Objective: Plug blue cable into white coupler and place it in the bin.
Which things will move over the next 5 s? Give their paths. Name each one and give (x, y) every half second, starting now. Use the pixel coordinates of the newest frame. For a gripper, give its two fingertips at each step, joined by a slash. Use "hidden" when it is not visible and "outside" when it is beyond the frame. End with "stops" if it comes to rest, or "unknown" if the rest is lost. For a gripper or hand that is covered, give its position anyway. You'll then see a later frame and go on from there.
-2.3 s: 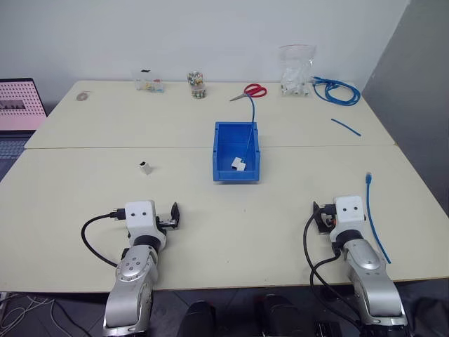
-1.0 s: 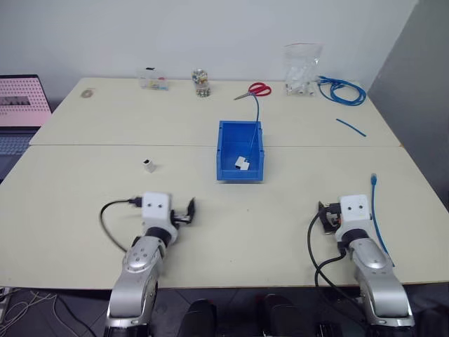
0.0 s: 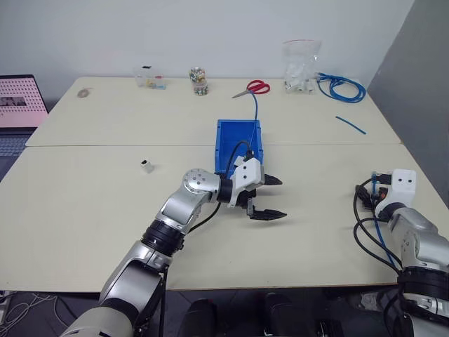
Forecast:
blue cable with clear plug: (377, 220) (379, 219) (332, 205) (271, 215) (252, 226) (253, 226) (253, 226) (253, 226) (259, 213) (288, 187) (287, 185)
left gripper: (283, 183)/(287, 215) (283, 190)/(286, 223) (242, 210)/(255, 242) (185, 245)/(213, 265) (167, 230)/(196, 250) (193, 210)/(201, 238) (213, 212)/(209, 236) (213, 217)/(211, 228) (217, 221)/(217, 226) (248, 218)/(250, 221) (249, 217)/(251, 220)
right gripper: (358, 187)/(389, 191) (363, 188)/(378, 189) (310, 188)/(313, 186) (246, 212)/(246, 206) (241, 231)/(247, 212) (262, 241)/(273, 214) (273, 243)/(287, 218) (276, 240)/(292, 215) (274, 240)/(288, 219) (258, 218)/(265, 212) (249, 212)/(252, 209)

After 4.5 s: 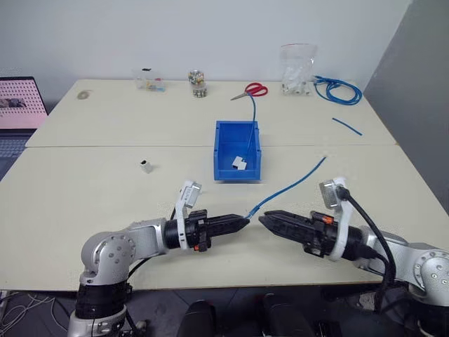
blue cable with clear plug: (288, 187) (287, 185) (287, 179) (288, 172) (293, 161) (298, 155) (305, 157) (307, 157) (296, 155) (283, 153) (273, 160)
white coupler: (146, 166) (147, 166) (147, 166) (146, 166) (148, 166) hidden hidden hidden hidden hidden (255, 221)
left gripper: (248, 218)/(250, 221) (249, 217)/(251, 220) (251, 214)/(253, 217) (247, 217)/(252, 223) (192, 198)/(214, 202) (149, 180)/(179, 173) (140, 177)/(167, 164) (146, 172)/(160, 165) (184, 186)/(192, 186) (229, 205)/(234, 213) (256, 217)/(260, 229)
right gripper: (258, 218)/(265, 212) (249, 212)/(252, 209) (247, 207)/(248, 205) (249, 201)/(251, 199) (254, 189)/(256, 187) (259, 183)/(260, 181) (263, 185)/(265, 183) (265, 185)/(266, 183) (260, 194)/(261, 190) (253, 205)/(255, 200) (252, 216)/(253, 209)

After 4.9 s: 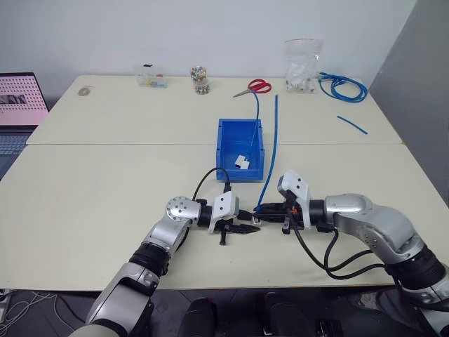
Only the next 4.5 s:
blue cable with clear plug: (273, 159) (274, 164) (274, 169) (272, 174) (269, 176) (267, 178) (264, 180) (268, 179) (275, 178) (284, 169)
white coupler: (256, 221) (253, 223) (250, 224) (250, 228) (250, 231) (249, 232) (248, 233) (250, 234) (251, 235) (257, 227)
left gripper: (256, 216)/(260, 229) (254, 218)/(258, 230) (251, 220)/(255, 232) (252, 224)/(256, 236) (252, 227)/(255, 239) (251, 227)/(255, 239) (250, 229)/(254, 241) (247, 224)/(252, 241) (243, 216)/(249, 240) (232, 209)/(240, 240)
right gripper: (253, 215)/(254, 209) (249, 219)/(250, 212) (246, 222)/(247, 215) (247, 227)/(247, 220) (247, 230)/(247, 223) (246, 232)/(246, 224) (246, 233)/(245, 225) (247, 231)/(247, 224) (249, 229)/(251, 223) (255, 218)/(257, 213)

